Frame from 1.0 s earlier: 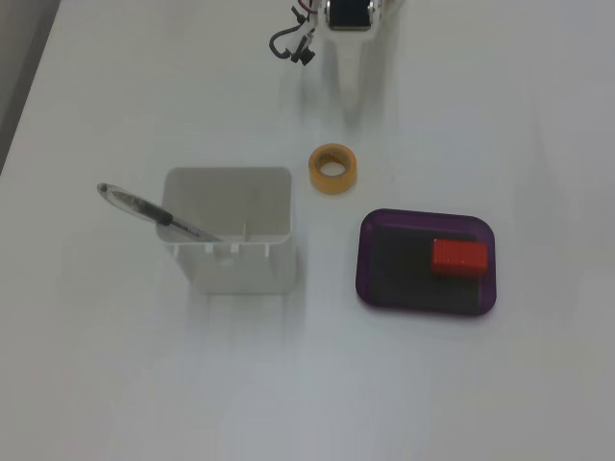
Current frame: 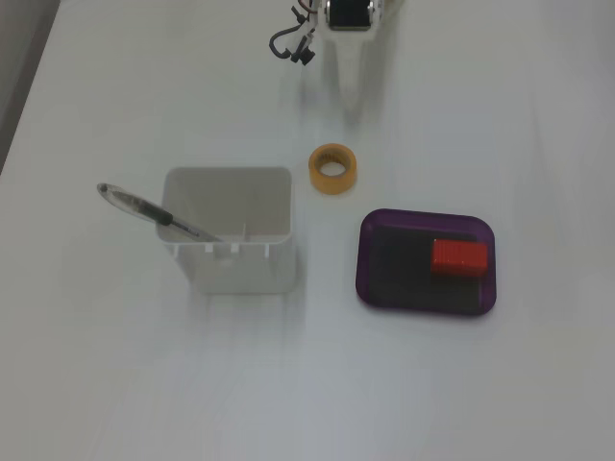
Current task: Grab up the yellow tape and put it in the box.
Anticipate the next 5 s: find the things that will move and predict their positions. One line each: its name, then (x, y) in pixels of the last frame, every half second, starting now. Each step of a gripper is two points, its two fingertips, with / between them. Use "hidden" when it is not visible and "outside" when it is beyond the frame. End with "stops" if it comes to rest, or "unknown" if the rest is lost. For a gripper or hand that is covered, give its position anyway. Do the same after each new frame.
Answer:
yellow tape roll: (332, 169) (332, 169) (332, 169) (332, 169) (332, 169) (332, 169) (332, 169) (332, 169) (334, 165) (354, 145) (413, 128)
gripper: (345, 103)/(344, 104) (345, 103)/(344, 104) (345, 103)/(344, 104) (345, 103)/(344, 103) (339, 77)/(339, 77) (342, 110)/(338, 128) (341, 125)/(336, 153) (340, 132)/(335, 161) (341, 136)/(339, 150) (356, 134)/(356, 134) (429, 99)/(429, 100)

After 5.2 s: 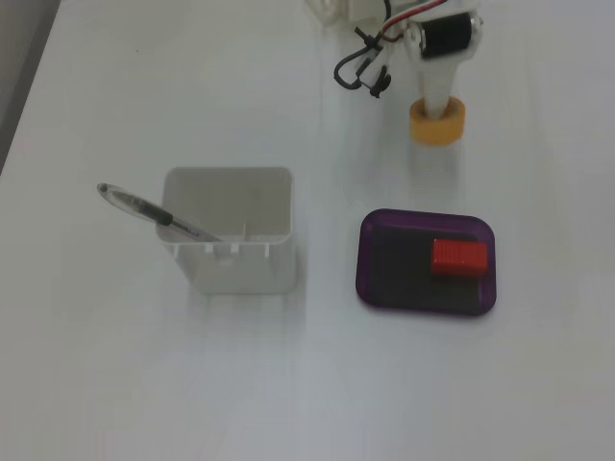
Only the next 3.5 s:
yellow tape roll: (437, 121) (407, 176) (401, 228) (402, 251) (402, 257) stops
gripper: (432, 115)/(432, 115) (417, 165)/(417, 166) (400, 217)/(400, 218) (401, 235)/(403, 243) (405, 188)/(412, 214) (382, 85)/(385, 104) (368, 87)/(370, 99) (365, 106)/(367, 116)

